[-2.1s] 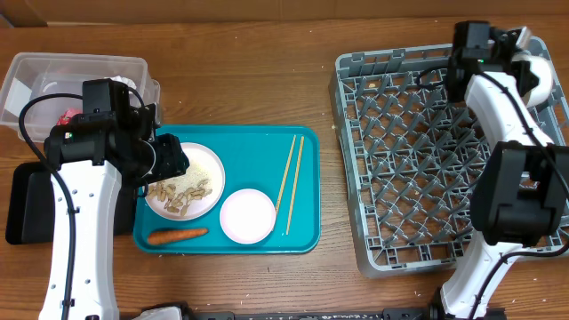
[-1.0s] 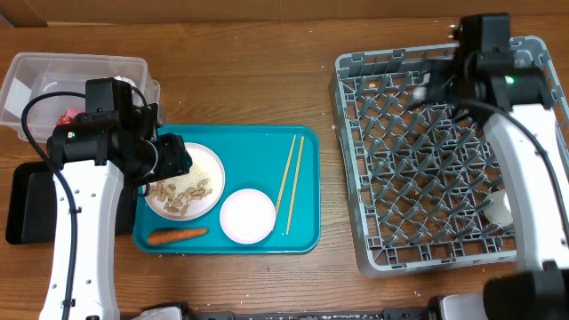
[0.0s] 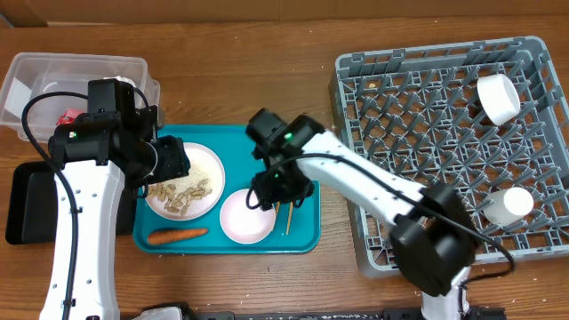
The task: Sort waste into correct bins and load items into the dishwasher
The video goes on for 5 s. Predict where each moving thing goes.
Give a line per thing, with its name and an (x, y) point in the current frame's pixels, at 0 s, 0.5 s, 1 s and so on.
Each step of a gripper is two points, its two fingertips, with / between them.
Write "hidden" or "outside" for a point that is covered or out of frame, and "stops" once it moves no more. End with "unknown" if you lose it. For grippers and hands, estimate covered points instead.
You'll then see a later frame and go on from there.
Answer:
pink bowl: (247, 216) (247, 216) (252, 213) (345, 85) (473, 59) (506, 59) (475, 77) (450, 91) (433, 102) (427, 107) (427, 107)
robot's right gripper: (264, 208)/(287, 200) (270, 210)/(281, 207) (278, 210)/(278, 210) (387, 89)/(387, 89) (541, 65)/(542, 65) (508, 96)/(508, 96) (479, 107)/(479, 107) (421, 119)/(440, 121) (390, 117)/(431, 126) (310, 150)/(345, 151) (289, 182)/(315, 184)

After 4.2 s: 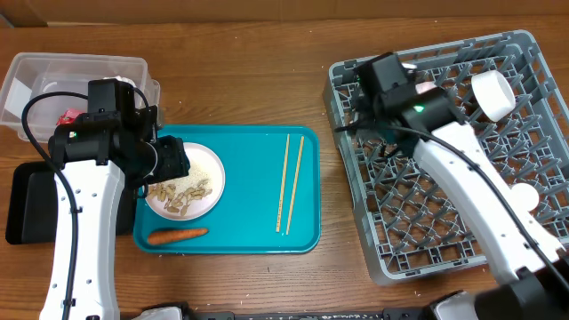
wooden chopstick: (295, 185) (295, 185) (295, 185) (295, 185) (302, 186) (308, 188) (330, 178) (380, 148) (380, 171) (379, 194) (379, 199)
robot's right gripper: (353, 123)/(394, 127) (292, 171)/(324, 171) (290, 185)/(315, 188) (293, 195)/(309, 196) (302, 196)/(310, 197) (307, 198)/(309, 198) (316, 194)/(317, 194) (384, 156)/(384, 156) (388, 193)/(388, 193) (380, 202)/(390, 200) (366, 167)/(382, 165)

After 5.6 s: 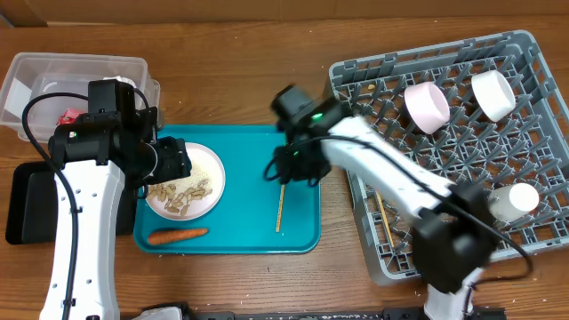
white bowl: (493, 95) (493, 95) (493, 95) (493, 95) (493, 95) (493, 95) (494, 96) (495, 100) (496, 104) stops
wooden chopstick: (379, 199) (379, 199) (379, 199) (379, 199) (379, 199) (379, 199) (377, 198) (370, 192) (363, 186) (358, 182) (358, 182)
wooden chopstick: (283, 183) (286, 183) (290, 183) (333, 167) (369, 172) (376, 183) (374, 183) (368, 176) (361, 169) (357, 165) hidden
white cup: (513, 202) (513, 202) (513, 202) (513, 202) (513, 202) (513, 202) (513, 202) hidden hidden hidden (490, 212)
robot's right gripper: (281, 180)/(301, 176) (282, 193)/(296, 191) (291, 193)/(291, 193) (324, 169)/(324, 169) (380, 177)/(380, 177) (370, 186)/(381, 183) (358, 181)/(366, 180) (349, 184)/(359, 182) (366, 159)/(374, 159) (326, 190)/(330, 189) (325, 213)/(329, 212)

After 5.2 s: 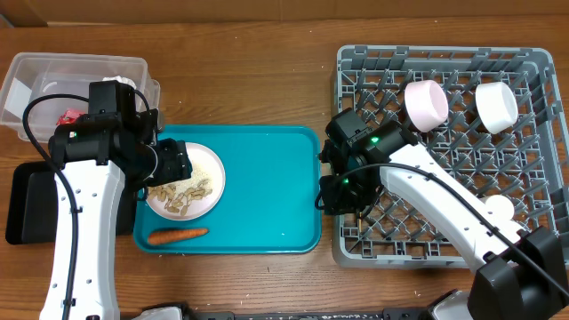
robot's left gripper: (157, 178)/(190, 168) (157, 178)/(190, 168) (157, 178)/(190, 168) (157, 178)/(190, 168) (157, 178)/(190, 169) (157, 178)/(190, 169) (157, 178)/(190, 169) (156, 178)/(191, 169) (163, 178)/(199, 169) (195, 171)/(233, 168) (210, 171)/(244, 168)
robot's right gripper: (328, 213)/(332, 212) (337, 212)/(341, 211) (339, 212)/(344, 211) (334, 209)/(338, 209) (322, 214)/(326, 214) (316, 226)/(320, 225) (321, 221)/(324, 221) (333, 128)/(377, 129) (403, 142)/(453, 150) (427, 144)/(478, 156) (434, 163)/(484, 180)

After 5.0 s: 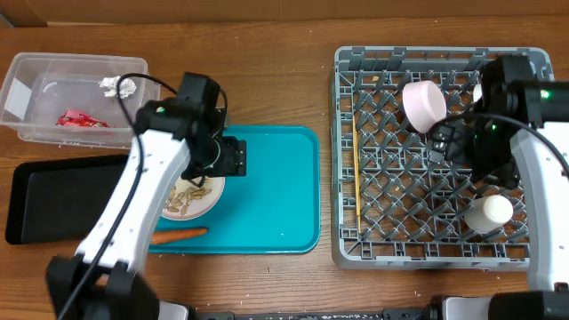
pale pink plate: (184, 181) (184, 181) (188, 180) (194, 179) (190, 182) (181, 178) (173, 173) (166, 169) (142, 167) (107, 174) (91, 184)
rice and peanut shells: (180, 188) (180, 188) (186, 186) (191, 185) (188, 188) (179, 184) (172, 181) (165, 177) (141, 176) (108, 181) (93, 195)
robot's left gripper: (210, 171)/(244, 168) (223, 177)/(250, 170) (225, 179)/(249, 173) (232, 178)/(236, 177) (229, 176)/(229, 176) (219, 172)/(219, 172) (213, 172)/(213, 172) (207, 164)/(208, 164) (181, 162)/(181, 162) (146, 160)/(146, 160) (122, 156)/(122, 156)

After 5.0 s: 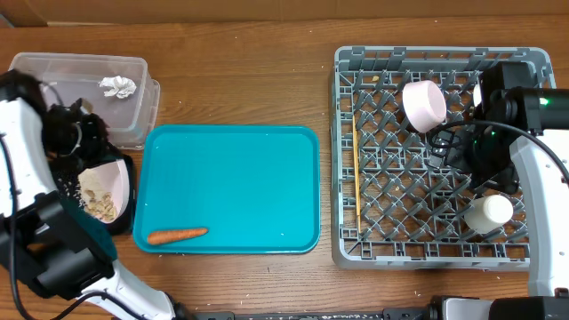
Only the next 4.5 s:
pale pink plate: (91, 184) (89, 175) (85, 166) (88, 160) (141, 152) (222, 157) (249, 178) (252, 181) stops
robot's left gripper: (122, 156)/(122, 156) (93, 151)/(93, 151) (75, 148)/(75, 148) (74, 145)/(74, 145) (138, 130)/(138, 129) (258, 152)/(258, 152) (280, 182)/(289, 183) (216, 144)/(254, 144) (128, 152)/(178, 132) (130, 153)/(180, 132)
robot's right gripper: (433, 167)/(484, 183) (434, 167)/(484, 183) (434, 167)/(484, 184) (434, 168)/(484, 184) (433, 167)/(484, 183) (433, 166)/(484, 183) (433, 166)/(484, 183) (425, 159)/(473, 175) (305, 151)/(345, 141) (274, 181)/(308, 174)

